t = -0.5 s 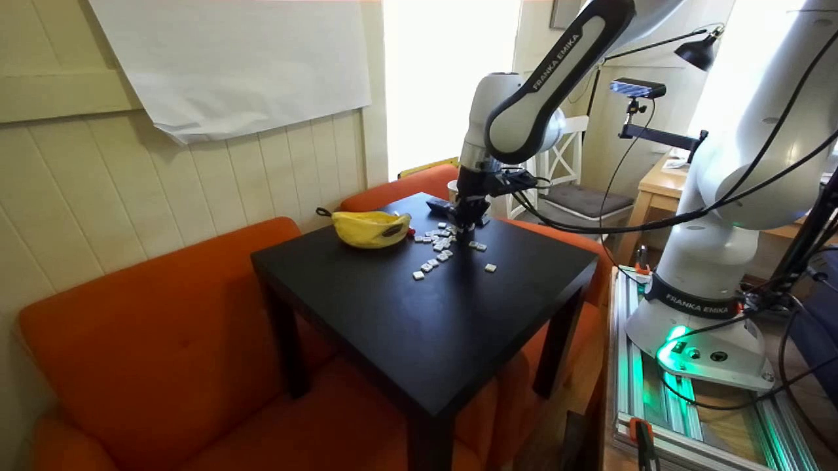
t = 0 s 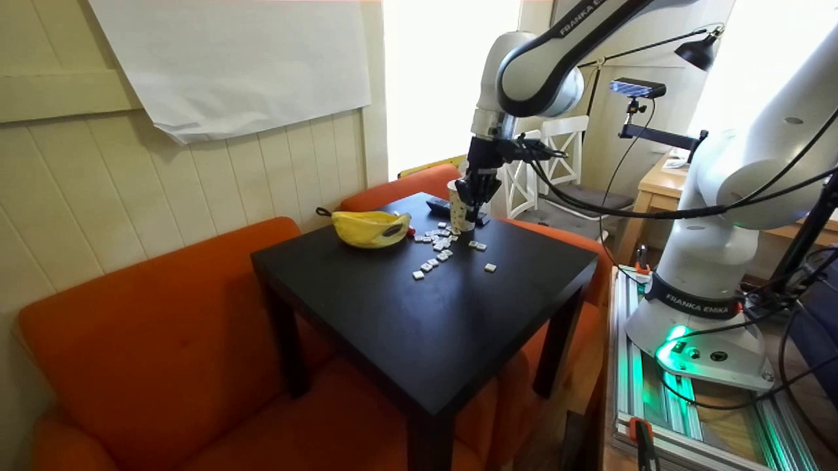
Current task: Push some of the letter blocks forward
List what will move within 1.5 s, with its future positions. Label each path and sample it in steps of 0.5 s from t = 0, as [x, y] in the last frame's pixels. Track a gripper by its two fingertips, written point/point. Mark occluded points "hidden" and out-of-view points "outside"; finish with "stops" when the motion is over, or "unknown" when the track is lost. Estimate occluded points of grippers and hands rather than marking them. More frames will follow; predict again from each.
gripper: [470, 221]/[470, 221] [521, 201]/[521, 201] [561, 150]/[557, 149] [568, 100]/[565, 95]

